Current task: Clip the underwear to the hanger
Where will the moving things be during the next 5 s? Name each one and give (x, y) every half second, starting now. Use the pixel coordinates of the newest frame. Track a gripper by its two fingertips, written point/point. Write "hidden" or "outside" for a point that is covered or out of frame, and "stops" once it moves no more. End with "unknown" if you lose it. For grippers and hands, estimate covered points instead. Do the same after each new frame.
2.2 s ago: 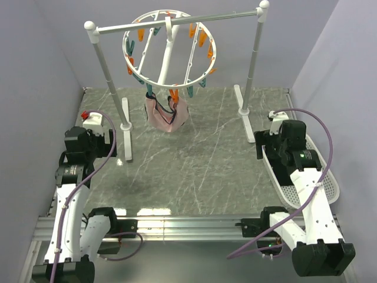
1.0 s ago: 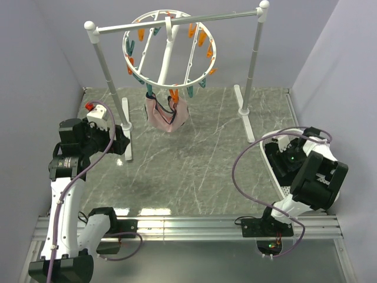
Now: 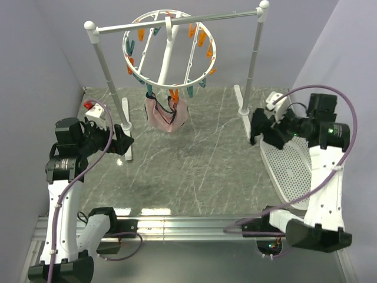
black underwear: (266, 130) (218, 162) (200, 173) (203, 177) (207, 178) (206, 178) (207, 177) (183, 156) (188, 159) (202, 171) (196, 166)
robot's left gripper: (114, 133)/(133, 139) (120, 137)/(136, 151) (130, 151)/(140, 170) (138, 155)/(146, 172) (134, 140)/(145, 149) (129, 139)/(141, 147) (128, 139)/(141, 146) (133, 140)/(144, 149) (144, 147)/(152, 162) (161, 159)/(164, 177) (168, 156)/(171, 174)
robot's right gripper: (271, 128)/(271, 128) (222, 157)/(222, 157) (204, 163)/(204, 163) (221, 157)/(228, 153) (185, 174)/(189, 163) (170, 175)/(173, 163) (183, 175)/(183, 175) (189, 132)/(189, 132) (187, 146)/(187, 146) (192, 148)/(192, 148) (190, 138)/(190, 138)

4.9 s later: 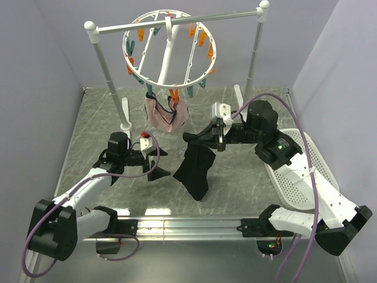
black underwear: (196, 167) (196, 160) (193, 163) (193, 160) (193, 161) (188, 168) (183, 172) (183, 172) (182, 173) (180, 174) (178, 173)
robot's left gripper: (167, 155)/(170, 173) (173, 164)/(172, 182) (179, 168)/(177, 182) (178, 170)/(178, 170) (159, 159)/(159, 159) (158, 162)/(158, 162) (150, 149)/(156, 153) (152, 160)/(157, 168) (151, 169)/(155, 178) (147, 166)/(150, 177) (159, 138)/(168, 154)
robot's right gripper: (190, 139)/(190, 139) (187, 136)/(187, 136) (185, 133)/(185, 133) (191, 130)/(191, 130) (223, 145)/(223, 145) (224, 157)/(224, 157) (224, 148)/(233, 146) (209, 161)/(211, 160) (211, 171)/(214, 170) (220, 175)/(224, 171) (213, 114)/(222, 106)

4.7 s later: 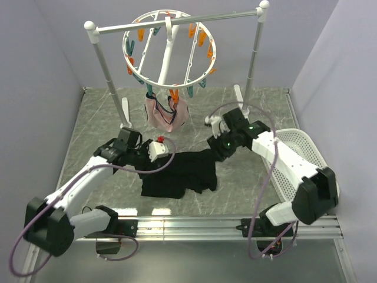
white round clip hanger: (170, 51) (170, 51) (170, 51) (172, 54) (175, 56) (176, 58) (175, 59) stops
pink underwear with dark trim: (167, 114) (167, 114) (167, 114) (165, 114) (163, 116) (163, 117) stops
robot's left gripper: (152, 159)/(156, 174) (162, 123)/(173, 140) (165, 104)/(179, 117) (164, 105)/(177, 117) (161, 103)/(172, 114) (167, 95)/(176, 102) (174, 94)/(181, 100) (179, 96)/(179, 96) stops
robot's right gripper: (214, 160)/(219, 156) (210, 99)/(219, 91) (201, 82)/(209, 76) (200, 80)/(200, 80) (195, 88)/(195, 88) (193, 90)/(193, 90) (192, 91)/(192, 91) (190, 92)/(190, 92) (190, 100)/(196, 93) (182, 111)/(184, 108) (178, 108)/(181, 103)

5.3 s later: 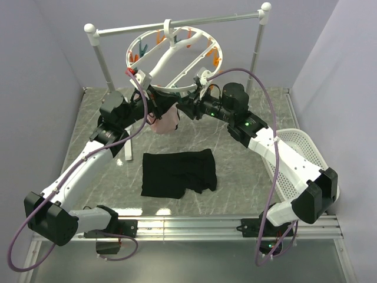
robot's left gripper: (179, 97)/(179, 97) (176, 97)/(179, 99) (164, 99)/(175, 99) (168, 98)/(177, 96) (167, 92)/(175, 90) (171, 90)/(175, 89) (169, 89)/(173, 88) (170, 90)/(174, 90) (170, 91)/(173, 91) (166, 88)/(171, 88) (164, 86)/(170, 85)
robot's right gripper: (176, 105)/(180, 100) (174, 103)/(175, 101) (173, 103)/(175, 101) (170, 103)/(172, 101) (170, 102)/(172, 101) (170, 102)/(173, 100) (171, 117)/(177, 110) (171, 103)/(176, 97) (168, 99)/(170, 97) (166, 97)/(168, 95) (165, 95)/(167, 93)

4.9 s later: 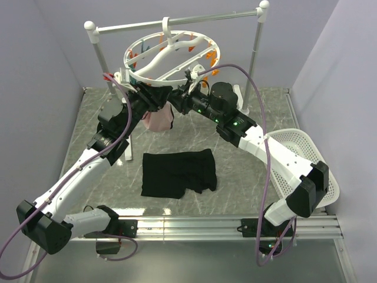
pink underwear with dark trim: (157, 114) (156, 113) (155, 110) (154, 112) (154, 110) (155, 111) (153, 111) (153, 110) stops
robot's right gripper: (165, 96)/(167, 94) (165, 95)/(167, 93) (168, 114)/(175, 107) (164, 97)/(169, 90) (164, 96)/(166, 94) (164, 96)/(166, 93) (164, 96)/(166, 93) (163, 98)/(167, 93) (171, 125)/(176, 116) (179, 160)/(181, 156) (158, 151)/(164, 145)

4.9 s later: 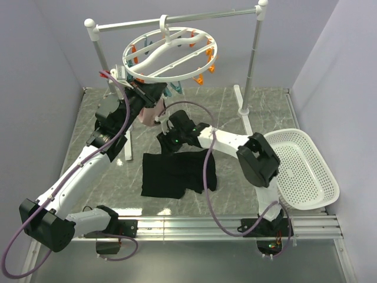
black underwear: (178, 173) (178, 173) (180, 175) (181, 178) (181, 178) (181, 177) (190, 181) (195, 177) (189, 163) (183, 149) (179, 136)
robot's left gripper: (163, 83)/(164, 82) (163, 83)/(164, 82) (163, 83)/(164, 83) (163, 83)/(164, 83) (163, 83)/(164, 82) (163, 82)/(163, 82) (163, 82)/(163, 82) (162, 86)/(162, 85) (164, 89)/(164, 89) (165, 94)/(165, 94) (166, 94)/(166, 94)
robot's right gripper: (162, 154)/(167, 149) (152, 158)/(158, 149) (152, 163)/(157, 156) (156, 168)/(161, 159) (159, 167)/(164, 156) (160, 166)/(162, 161) (165, 168)/(165, 168) (180, 157)/(180, 157) (179, 141)/(179, 141) (170, 121)/(170, 121) (171, 115)/(171, 115)

